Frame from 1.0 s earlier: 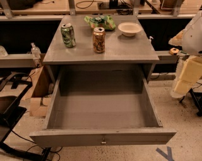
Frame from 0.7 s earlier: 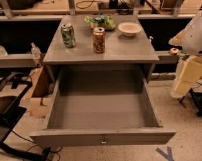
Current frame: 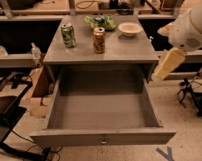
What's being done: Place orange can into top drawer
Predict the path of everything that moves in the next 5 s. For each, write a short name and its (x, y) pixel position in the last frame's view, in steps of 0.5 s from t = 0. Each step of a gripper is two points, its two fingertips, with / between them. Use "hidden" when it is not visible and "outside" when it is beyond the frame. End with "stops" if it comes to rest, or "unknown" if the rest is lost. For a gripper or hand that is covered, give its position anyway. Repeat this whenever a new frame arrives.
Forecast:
robot gripper: (154, 79)/(158, 31) (144, 65)/(155, 23) (135, 51)/(152, 14) (125, 42)/(147, 10) (116, 43)/(138, 16) (107, 43)/(129, 21) (97, 43)/(119, 24) (90, 42)/(109, 26) (86, 39)/(100, 27) (86, 37)/(95, 29) (87, 36)/(91, 31)

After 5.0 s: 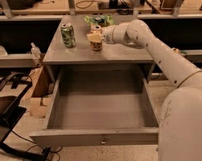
orange soda can: (96, 38) (95, 37) (97, 33) (96, 50) (93, 74) (93, 77) (93, 86) (93, 93) (89, 99) stops
robot gripper: (87, 36)/(91, 31) (86, 36)/(90, 30) (87, 33)/(91, 27) (86, 50)/(90, 42) (84, 75)/(88, 66) (84, 78)/(88, 69) (84, 88)/(87, 79) (85, 95)/(87, 86) (82, 101)/(85, 92) (82, 101)/(85, 92) (81, 103)/(86, 90)

